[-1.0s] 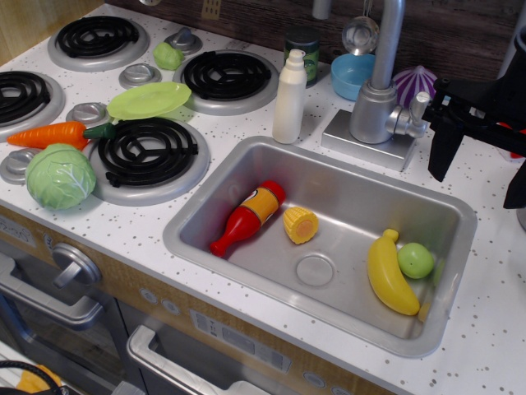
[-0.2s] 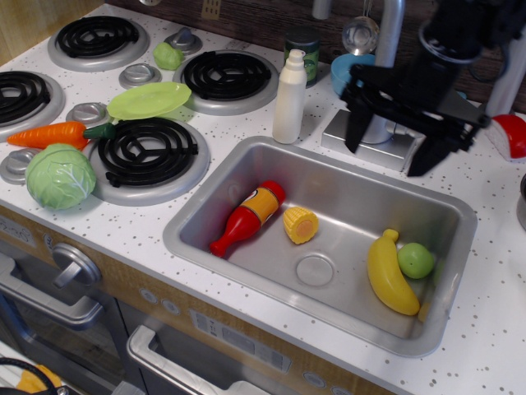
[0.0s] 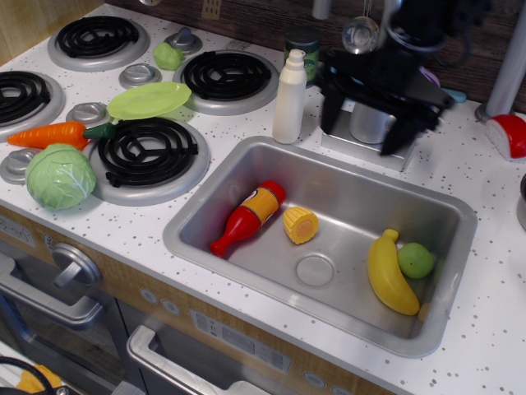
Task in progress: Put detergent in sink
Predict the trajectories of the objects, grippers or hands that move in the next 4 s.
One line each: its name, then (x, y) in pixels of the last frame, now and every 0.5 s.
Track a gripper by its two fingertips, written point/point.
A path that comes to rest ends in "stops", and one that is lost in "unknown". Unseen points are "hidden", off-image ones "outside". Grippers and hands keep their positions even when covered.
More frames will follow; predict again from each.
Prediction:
white detergent bottle: (289, 99) (289, 99) (289, 99) (285, 97) (285, 94) (298, 118) (321, 173) (342, 239) (352, 269)
black robot gripper: (326, 132)/(385, 155) (283, 91)/(338, 110) (257, 88)/(307, 105) (255, 95)/(301, 111) (262, 95)/(299, 108) (279, 120)/(315, 130) (304, 177)/(343, 183) (327, 251)/(367, 251) (334, 282)/(374, 282)

